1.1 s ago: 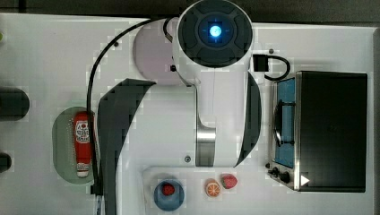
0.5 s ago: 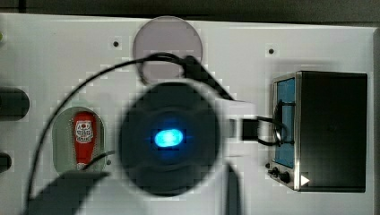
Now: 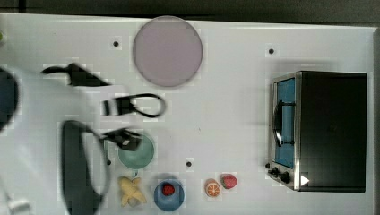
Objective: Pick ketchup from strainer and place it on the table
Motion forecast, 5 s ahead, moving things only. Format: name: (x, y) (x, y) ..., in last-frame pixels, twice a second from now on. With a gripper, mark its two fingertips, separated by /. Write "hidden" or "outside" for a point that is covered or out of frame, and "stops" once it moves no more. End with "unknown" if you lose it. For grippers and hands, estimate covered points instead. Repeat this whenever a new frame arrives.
red ketchup bottle: hidden hidden hidden (84, 142) hidden hidden hidden (64, 131) (71, 116) (139, 94) hidden
gripper: (131, 136)/(98, 116) (82, 144)/(47, 133) (63, 152)/(30, 148) (83, 151)/(53, 151) (93, 145)/(66, 144) (95, 136)/(74, 134) (94, 138)/(76, 137) (81, 140)/(62, 136) (68, 119)/(45, 111) (151, 85)/(129, 78) (236, 83)/(216, 75)

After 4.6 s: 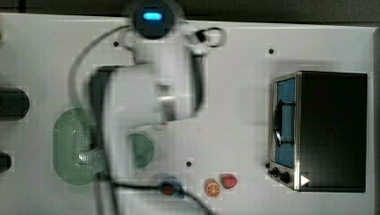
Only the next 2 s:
gripper: (181, 83)/(160, 76) (243, 90)/(224, 81) (222, 115)/(205, 108) (206, 120)/(189, 114) (214, 116)/(190, 108)

